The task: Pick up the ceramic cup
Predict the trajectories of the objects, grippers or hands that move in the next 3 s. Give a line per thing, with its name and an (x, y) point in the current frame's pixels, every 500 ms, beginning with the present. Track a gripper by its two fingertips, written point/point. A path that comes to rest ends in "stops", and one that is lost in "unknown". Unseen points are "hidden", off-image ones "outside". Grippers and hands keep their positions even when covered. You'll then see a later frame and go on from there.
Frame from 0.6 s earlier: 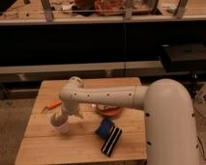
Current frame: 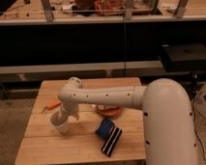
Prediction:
white translucent cup: (60, 122) (60, 119) (60, 116) (61, 113) (61, 110) (61, 109) (61, 108)
robot's right gripper: (75, 119)/(57, 122) (69, 118)/(62, 119) (67, 115)/(65, 115) (67, 113)/(66, 113) (67, 110)/(66, 111) (67, 109)/(66, 109) (67, 108)/(66, 108)

